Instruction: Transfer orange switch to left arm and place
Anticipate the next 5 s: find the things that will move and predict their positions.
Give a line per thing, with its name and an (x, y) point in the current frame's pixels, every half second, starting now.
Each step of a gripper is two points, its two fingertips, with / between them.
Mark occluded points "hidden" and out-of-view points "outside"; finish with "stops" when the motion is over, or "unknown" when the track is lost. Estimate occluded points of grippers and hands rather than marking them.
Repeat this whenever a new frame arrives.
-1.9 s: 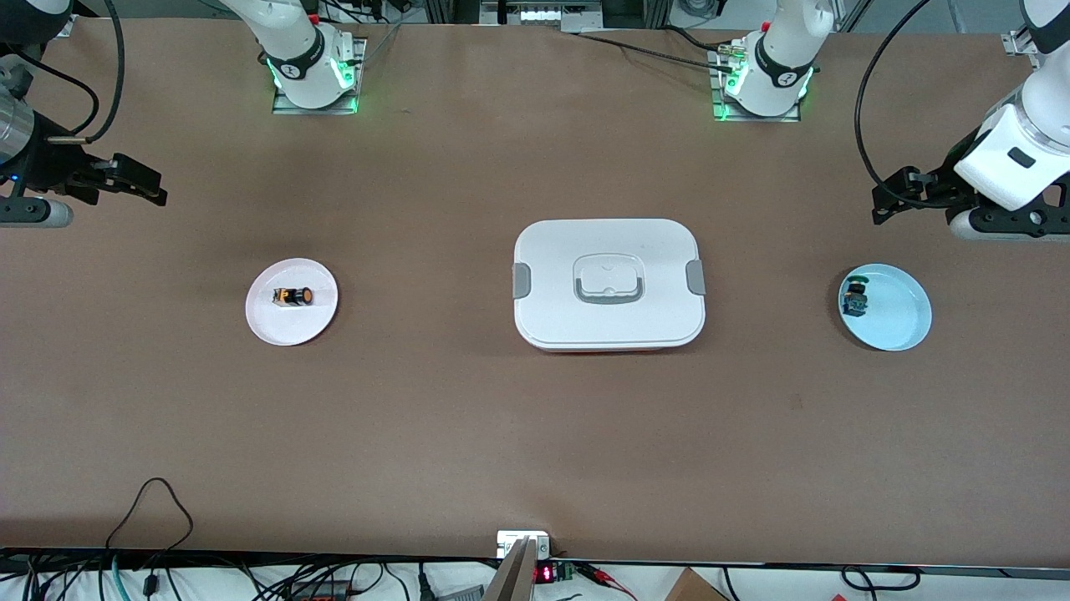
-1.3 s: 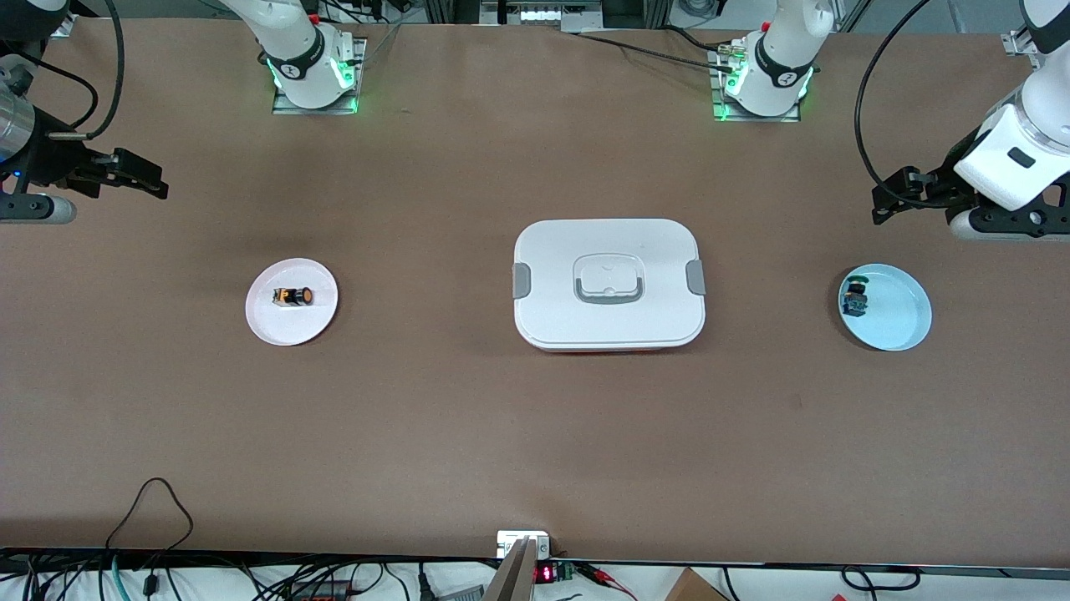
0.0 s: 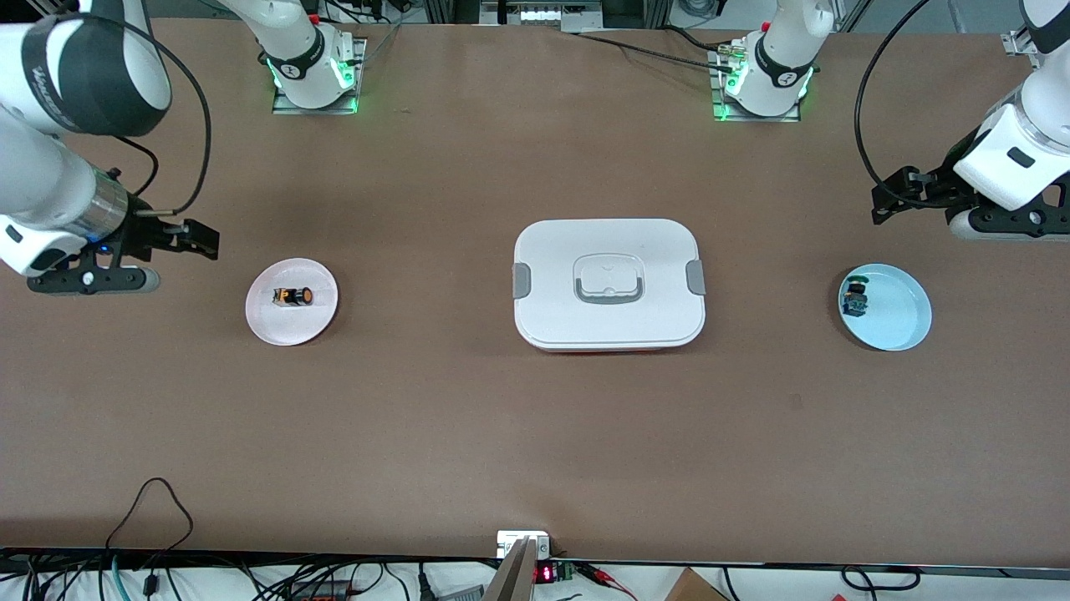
robot's right gripper: (151, 255)/(212, 254) (187, 279)/(242, 278) (224, 284)/(272, 285) (244, 285)/(287, 288) (256, 289)/(297, 293) (262, 292)/(303, 294) (264, 295)/(305, 297) (267, 296)/(307, 297) (273, 297)/(314, 296) stops

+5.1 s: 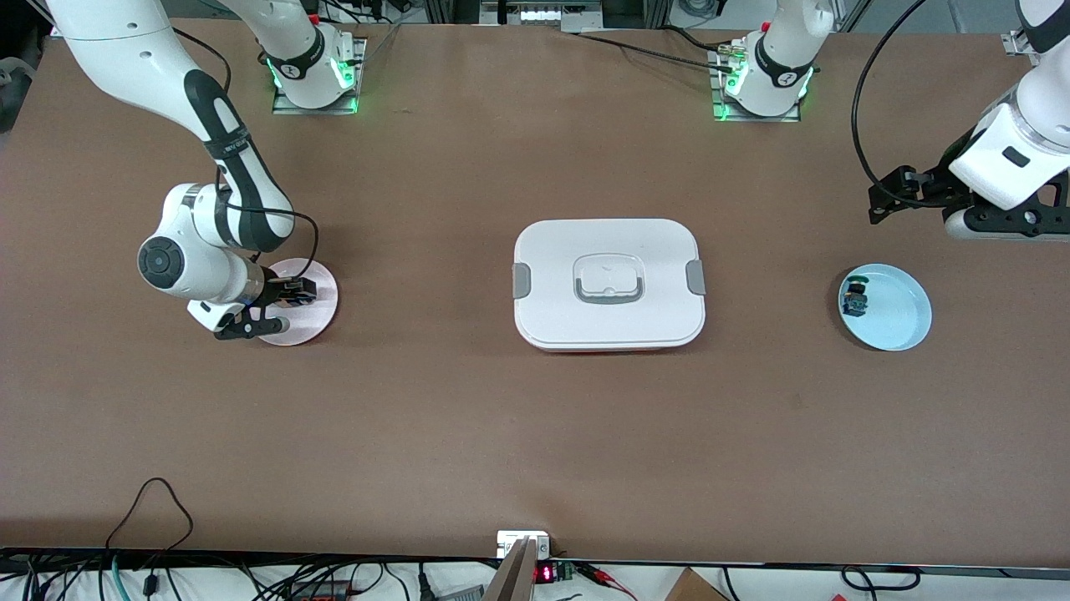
orange and black switch: (293, 297) (290, 294) (282, 293) (299, 285) (343, 268) (386, 259) (424, 250) (471, 239) (522, 227) (560, 221) (575, 213)
robot's left gripper: (874, 217)/(941, 219) (875, 217)/(941, 219) (875, 217)/(941, 219) (875, 218)/(942, 219) (875, 218)/(942, 219) (875, 218)/(942, 219) (875, 218)/(942, 219) (858, 210)/(922, 214) (795, 174)/(844, 185) (748, 147)/(772, 173) (700, 199)/(699, 224)
robot's right gripper: (280, 299)/(309, 295) (275, 299)/(306, 294) (257, 301)/(292, 291) (283, 303)/(318, 283) (341, 288)/(365, 253) (391, 281)/(400, 237) (430, 278)/(431, 231) (476, 262)/(475, 212) (536, 248)/(534, 197) (580, 245)/(581, 194) (593, 241)/(595, 190)

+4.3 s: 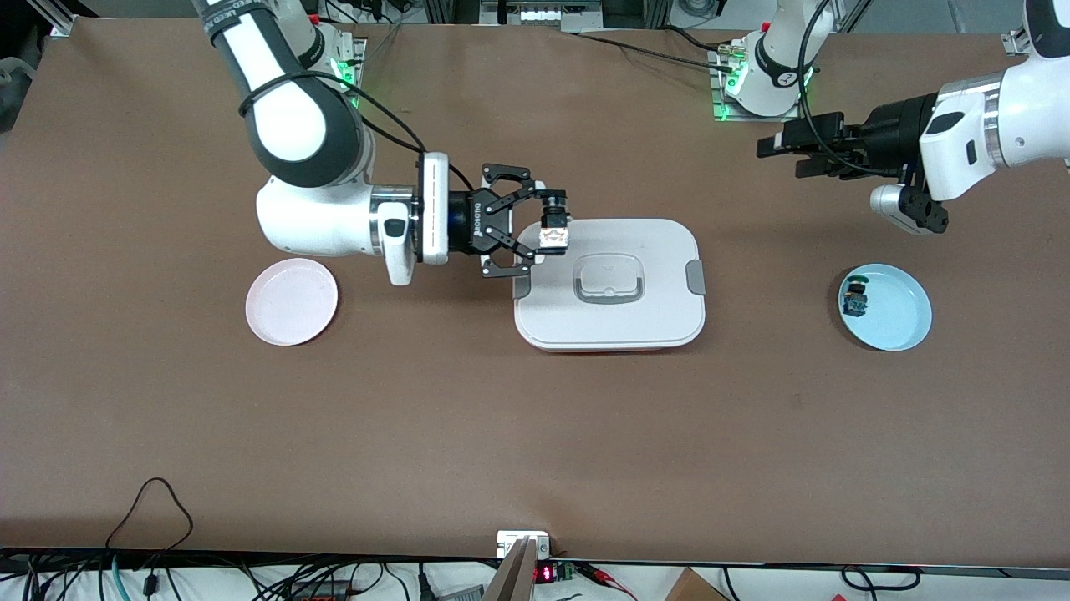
orange and black switch: (553, 224) (569, 216) (585, 209) (599, 202) (602, 203) (605, 204) (608, 206) (619, 210) (667, 226) (715, 242) hidden
robot's left gripper: (760, 149)/(795, 169) (727, 176)/(735, 203) (660, 210)/(655, 233) (621, 201)/(618, 221) (598, 196)/(598, 209) (598, 202)/(598, 209) (602, 203)/(602, 211) (610, 208)/(610, 216) (658, 220)/(662, 230) (705, 236)/(716, 246) (783, 239)/(799, 251)
robot's right gripper: (565, 248)/(565, 197) (592, 242)/(594, 191) (598, 237)/(600, 185) (609, 230)/(609, 179) (613, 231)/(614, 180) (613, 231)/(615, 180) (608, 238)/(611, 170) (600, 247)/(604, 178) (531, 278)/(540, 210) (431, 299)/(439, 235) (396, 287)/(414, 237)

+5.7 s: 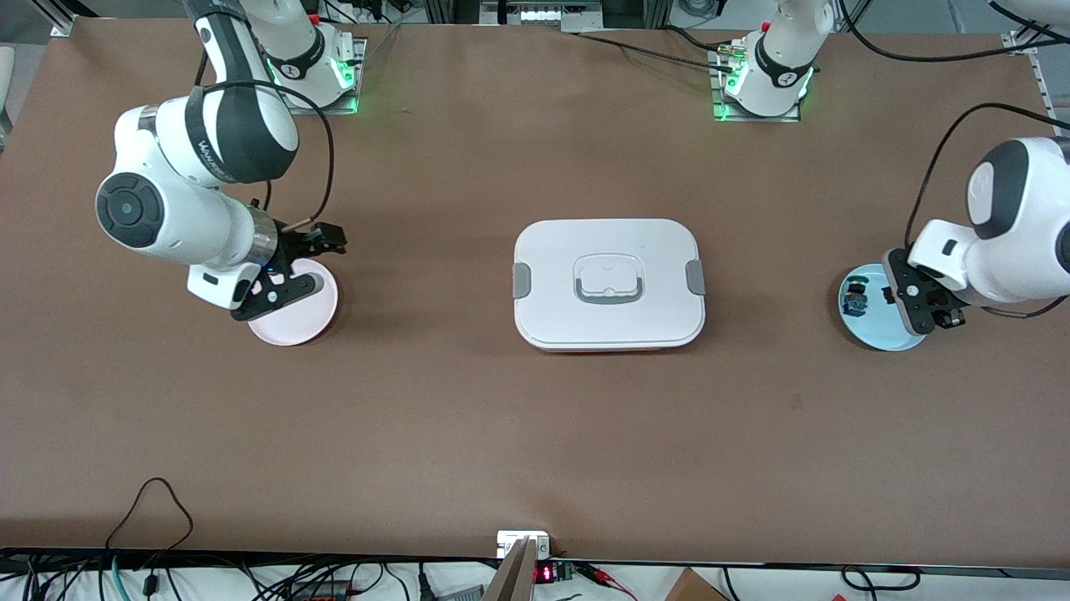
robot's left gripper: (902, 281)/(908, 299) (917, 303)/(919, 319) (898, 306)/(900, 321) (895, 307)/(896, 322) (897, 301)/(899, 322) (914, 289)/(917, 332) (939, 274)/(951, 323) (891, 246)/(926, 295) (861, 238)/(918, 271) (908, 233)/(977, 234) (897, 212)/(965, 212)
robot's right gripper: (290, 268)/(337, 249) (172, 266)/(231, 257) (101, 254)/(164, 255) (99, 247)/(162, 252) (85, 238)/(149, 243) (90, 227)/(154, 230) (102, 224)/(164, 224) (103, 222)/(165, 221) (100, 220)/(163, 219) (98, 206)/(162, 205) (101, 191)/(164, 190)

